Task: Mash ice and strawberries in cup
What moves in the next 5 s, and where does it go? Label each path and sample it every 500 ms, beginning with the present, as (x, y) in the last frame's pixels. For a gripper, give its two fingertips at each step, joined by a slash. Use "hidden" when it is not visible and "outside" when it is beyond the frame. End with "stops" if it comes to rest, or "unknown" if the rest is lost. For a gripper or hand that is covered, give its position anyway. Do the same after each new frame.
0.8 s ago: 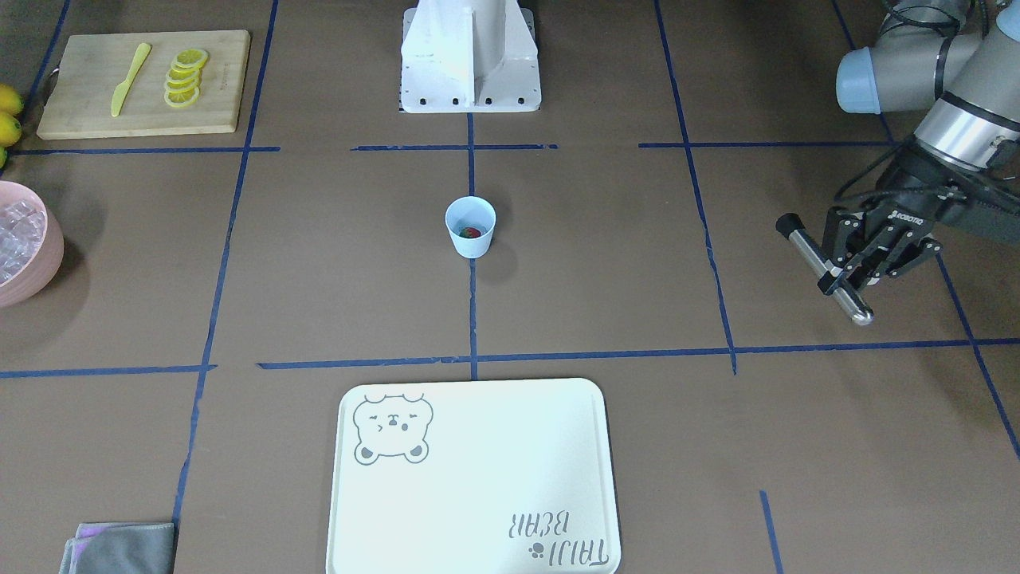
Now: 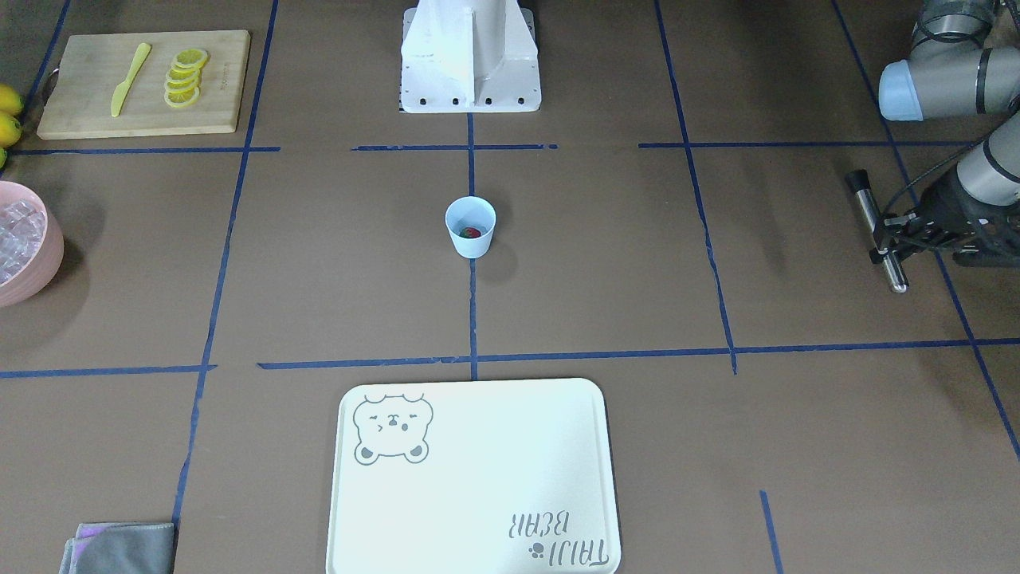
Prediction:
steel muddler with black tip: (878, 231) (907, 234) (936, 238) (936, 239) (930, 243) (924, 247) (918, 251) stops
robot's left gripper: (890, 259)/(874, 259) (930, 266)/(913, 264) (944, 265)/(928, 265) (946, 265)/(929, 265) (964, 266)/(927, 267) (982, 268)/(927, 269) (1005, 265)/(952, 263) outside outside outside outside

